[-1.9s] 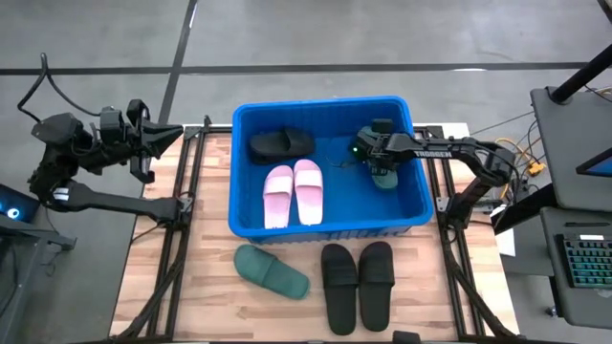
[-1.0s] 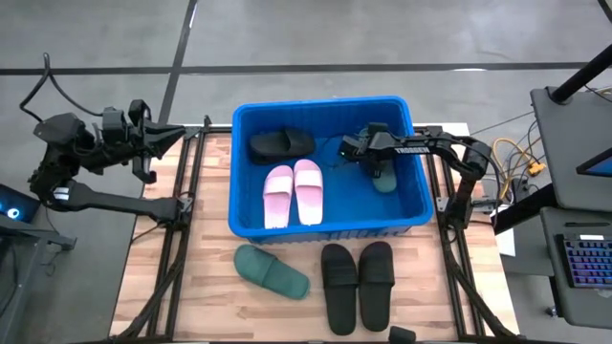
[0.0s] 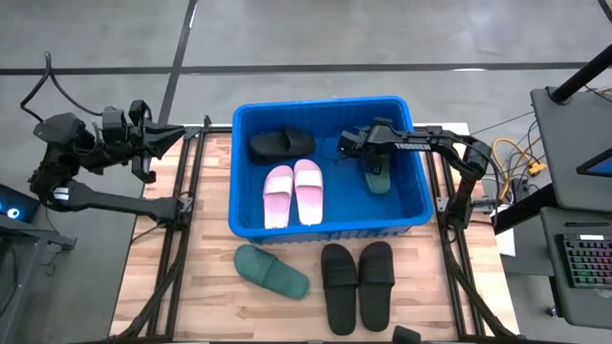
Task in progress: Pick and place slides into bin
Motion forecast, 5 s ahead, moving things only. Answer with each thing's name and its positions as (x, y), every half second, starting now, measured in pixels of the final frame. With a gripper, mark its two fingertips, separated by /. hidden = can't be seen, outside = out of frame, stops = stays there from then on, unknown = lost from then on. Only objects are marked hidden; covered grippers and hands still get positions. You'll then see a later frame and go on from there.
robot's left gripper: (206, 133)/(206, 133) (206, 133)/(206, 134) (207, 134)/(207, 135) (209, 136)/(209, 137) (220, 157)/(218, 166) (244, 185)/(238, 196) (297, 204)/(297, 217) (301, 237)/(308, 250) (288, 260)/(299, 271) (270, 272)/(282, 280) (255, 274)/(268, 279)
robot's right gripper: (378, 147)/(381, 137) (382, 153)/(384, 139) (378, 152)/(382, 137) (349, 123)/(357, 112) (356, 149)/(360, 135) (356, 156)/(362, 141) (380, 151)/(389, 139) (389, 154)/(397, 142) stops

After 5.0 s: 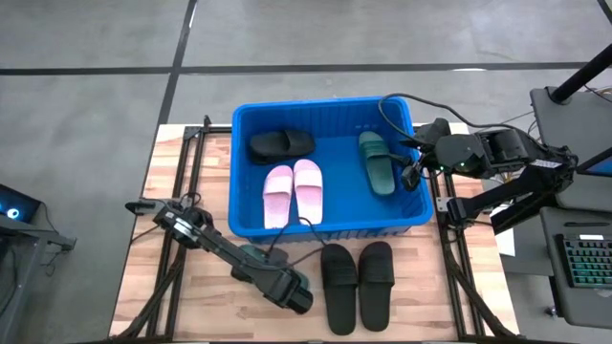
green slide: (272, 271) (272, 271) (274, 275) (291, 290) (321, 251) (329, 178) (324, 139) (332, 142) (339, 146) (346, 150) (347, 156)
robot's left gripper: (255, 274)/(268, 279) (250, 269)/(262, 274) (259, 274)/(260, 274) (287, 292)/(287, 292) (315, 225)/(315, 225) (316, 156)/(316, 156) (311, 119)/(311, 119) (322, 128)/(322, 128) (331, 129)/(331, 129) (332, 130)/(332, 130) (336, 138)/(336, 138)
robot's right gripper: (389, 155)/(398, 143) (390, 155)/(399, 143) (391, 155)/(399, 143) (391, 155)/(399, 143) (391, 155)/(399, 143) (398, 140)/(408, 128) (406, 129)/(416, 118) (405, 128)/(414, 118) (403, 126)/(413, 116) (396, 129)/(407, 117) (396, 130)/(406, 117)

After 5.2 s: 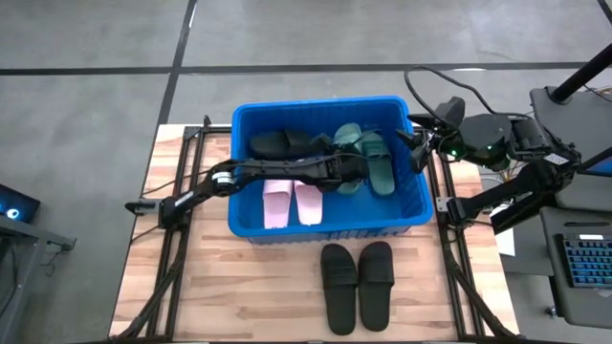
green slide: (348, 159) (348, 161) (347, 165) (348, 169) (350, 173) (351, 175) (350, 173) (348, 169) (346, 165) stops
robot's left gripper: (338, 143)/(338, 143) (336, 148)/(336, 148) (336, 154)/(336, 154) (340, 156)/(348, 161) (347, 164)/(356, 173) (348, 159)/(357, 170) (341, 151)/(348, 163) (342, 138)/(351, 150) (355, 159)/(363, 170) (365, 163)/(365, 166) (305, 154)/(305, 155)
robot's right gripper: (396, 130)/(407, 118) (396, 131)/(406, 117) (396, 131)/(406, 118) (396, 131)/(407, 117) (398, 131)/(408, 117) (398, 130)/(408, 116) (399, 129)/(409, 115) (399, 129)/(409, 115) (401, 128)/(411, 114) (404, 126)/(414, 111) (382, 165)/(382, 149)

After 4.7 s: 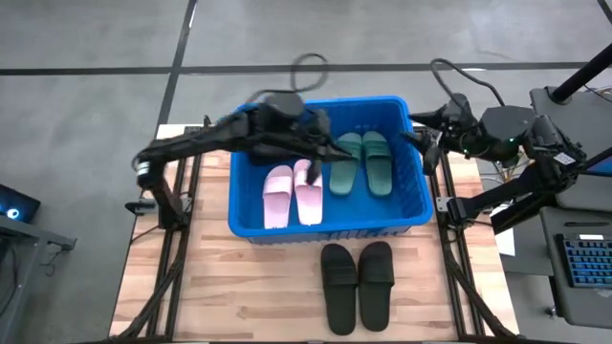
robot's left gripper: (351, 155)/(351, 155) (281, 158)/(281, 159) (258, 164)/(258, 165) (252, 169)/(252, 170) (248, 161)/(248, 162) (245, 158)/(245, 159) (239, 148)/(239, 149) (245, 152)/(245, 153) stops
robot's right gripper: (400, 130)/(409, 116) (364, 188)/(365, 172) (346, 234)/(348, 216) (352, 242)/(355, 223) (346, 200)/(354, 184) (341, 151)/(348, 136) (348, 158)/(349, 144) (340, 165)/(340, 152) (341, 158)/(342, 145) (345, 159)/(345, 147) (342, 153)/(343, 142)

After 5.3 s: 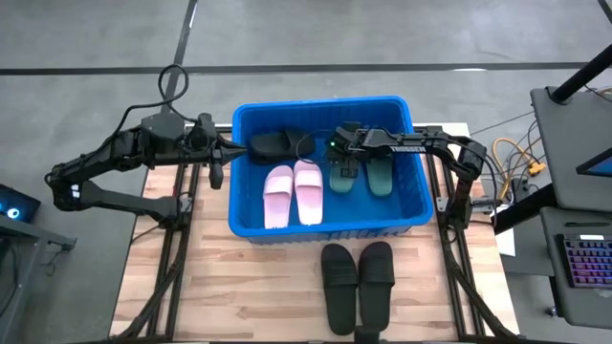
green slide: (345, 161) (355, 151) (365, 144) (371, 148) (377, 152) (382, 155) stops
robot's right gripper: (343, 150)/(343, 148) (344, 141)/(344, 141) (364, 136)/(364, 136) (378, 138)/(378, 138) (381, 145)/(381, 145) (382, 144)/(382, 143) (388, 147)/(388, 139) (391, 150)/(391, 140) (393, 152)/(394, 142) stops

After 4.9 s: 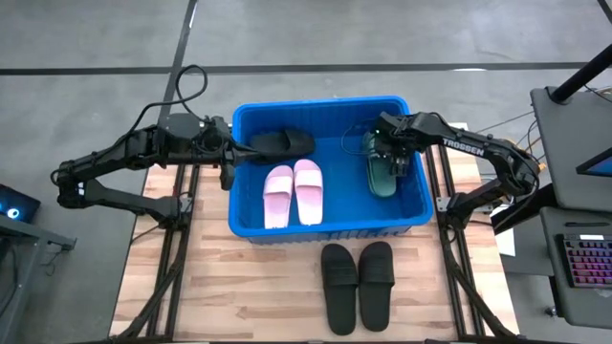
robot's right gripper: (396, 156)/(397, 146) (378, 146)/(381, 137) (365, 149)/(367, 140) (369, 226)/(368, 214) (373, 260)/(377, 237) (380, 277)/(383, 256) (383, 299)/(384, 280) (376, 294)/(377, 276) (379, 284)/(380, 269) (373, 274)/(374, 271) (383, 274)/(383, 274)

